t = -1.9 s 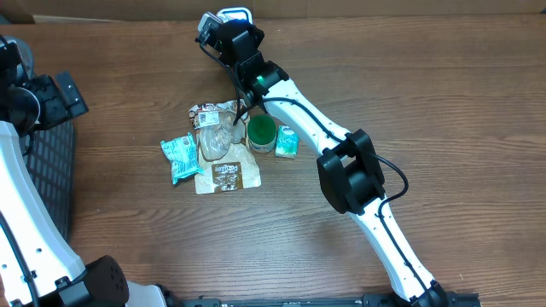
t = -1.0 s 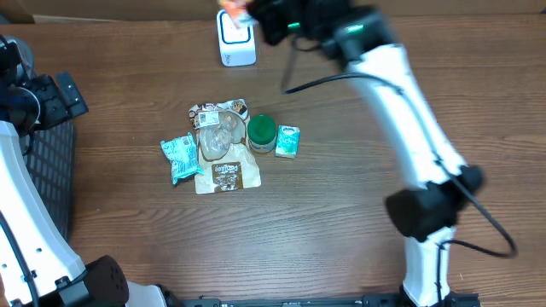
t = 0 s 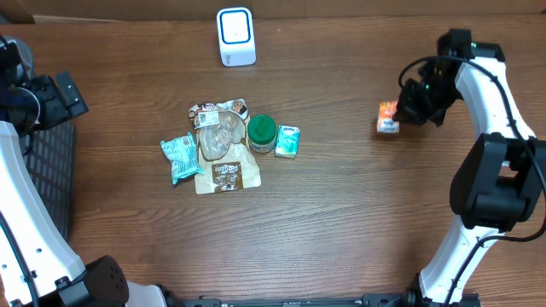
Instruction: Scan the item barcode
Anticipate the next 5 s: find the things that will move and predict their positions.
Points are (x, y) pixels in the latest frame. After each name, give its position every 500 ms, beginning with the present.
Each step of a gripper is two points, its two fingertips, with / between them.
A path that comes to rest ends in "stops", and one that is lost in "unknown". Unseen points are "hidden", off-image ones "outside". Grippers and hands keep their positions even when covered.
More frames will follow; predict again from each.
orange tissue pack: (389, 118) (405, 130) (412, 135) (412, 135) (412, 135) (412, 135) (412, 135) (412, 135) hidden (412, 135) (412, 135)
teal tissue pack: (288, 142) (288, 142) (288, 142) (288, 142) (287, 142) (290, 143) (305, 140) (319, 132) (317, 132) (313, 134) (303, 110)
robot's right gripper: (395, 120)/(395, 120) (414, 129)/(415, 130) (404, 127)/(414, 134) (317, 128)/(326, 131) (290, 146)/(297, 148) (294, 149)/(294, 149) (319, 140)/(319, 140) (324, 133)/(331, 134) (318, 143)/(324, 146) (320, 142)/(321, 142) (305, 118)/(305, 118)

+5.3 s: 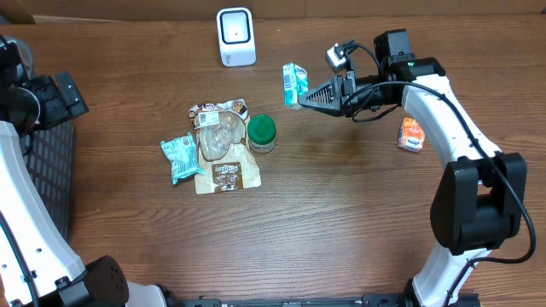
teal tissue pack: (295, 85) (296, 82) (290, 72) (272, 33) (249, 3) (242, 12) hidden hidden (319, 55) (380, 107) (395, 128)
robot's right gripper: (301, 102)/(301, 102) (302, 100)/(302, 100) (296, 108)/(296, 108) (283, 40)/(283, 40) (256, 5)/(257, 5) (253, 22)/(253, 22) (247, 26)/(247, 26) (242, 44)/(242, 44) (347, 85)/(347, 85) (388, 121)/(388, 121) (401, 139)/(401, 139)

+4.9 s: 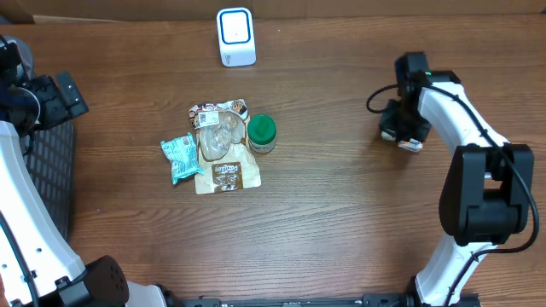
jar with green lid: (262, 134) (262, 134) (262, 134) (262, 134) (262, 134) (262, 134) (262, 134) (271, 139) (286, 153) stops
robot's right gripper: (397, 137)/(397, 137) (400, 141)/(406, 144) (399, 117)/(412, 121) (315, 98)/(337, 100) (253, 114)/(291, 102) (246, 131)/(280, 114) (250, 133)/(275, 121) (261, 144)/(278, 130) (277, 164)/(283, 136) (267, 154)/(287, 121) (275, 147)/(308, 128)

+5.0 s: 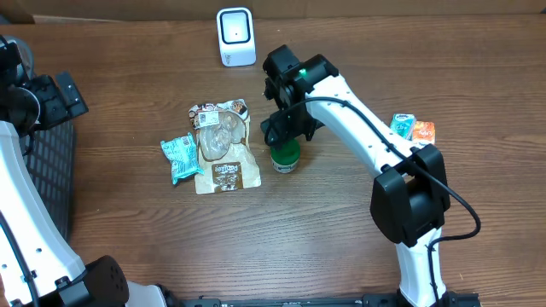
jar with green lid: (285, 154) (285, 154) (285, 154) (285, 154) (285, 154) (285, 154) (285, 154) (285, 150) (271, 136) (276, 109) (267, 68)
robot's right gripper: (275, 147)/(308, 128) (264, 161)/(293, 135) (265, 160)/(293, 133) (275, 163)/(302, 137) (274, 162)/(299, 137) (274, 161)/(298, 138) (276, 164)/(299, 143) (280, 161)/(297, 146) (266, 141)/(283, 127) (281, 111)/(288, 103) (279, 105)/(285, 97)

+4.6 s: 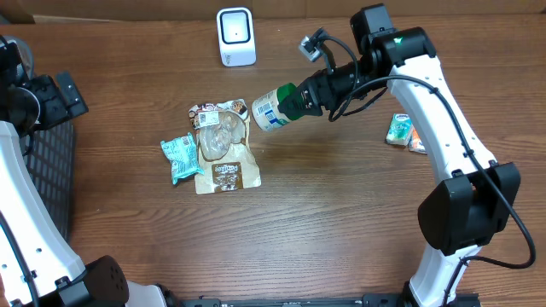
jar with green lid: (277, 107) (265, 62) (253, 16) (242, 2) (241, 4) (243, 7) hidden hidden (300, 60) (354, 117) (381, 120)
robot's right gripper: (282, 109)/(288, 101) (276, 105)/(285, 96) (250, 40)/(272, 22) (243, 23)/outside (240, 19)/outside (251, 25)/(250, 4) (251, 27)/(250, 5) (245, 35)/(258, 12) (308, 101)/(329, 88) (346, 117)/(368, 112) (374, 120)/(396, 120)

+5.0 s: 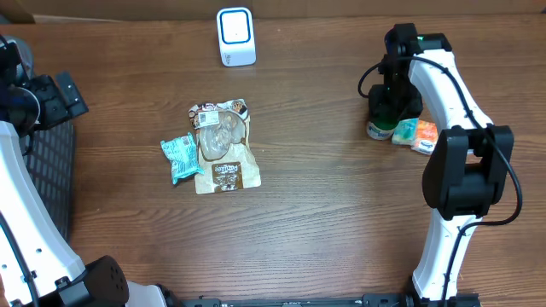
beige and brown snack pouch: (224, 147) (224, 147) (224, 147) (224, 147) (224, 147) (224, 147) (229, 146) (241, 145) (248, 146) stops
robot's left gripper: (29, 125)/(81, 101) (29, 125)/(81, 101) (29, 125)/(81, 101) (29, 125)/(81, 101) (29, 125)/(81, 101) (29, 125)/(81, 101) (37, 112)/(85, 86) (121, 96)/(129, 92) (214, 112)/(214, 112) (231, 134)/(231, 134) (237, 139)/(237, 139)
robot's right gripper: (374, 120)/(397, 119) (379, 126)/(413, 126) (339, 82)/(374, 87) (265, 102)/(291, 102) (246, 133)/(267, 134) (241, 137)/(257, 137) (246, 143)/(251, 143) (264, 143)/(272, 143) (274, 135)/(296, 136) (287, 131)/(301, 132) (279, 130)/(291, 131)

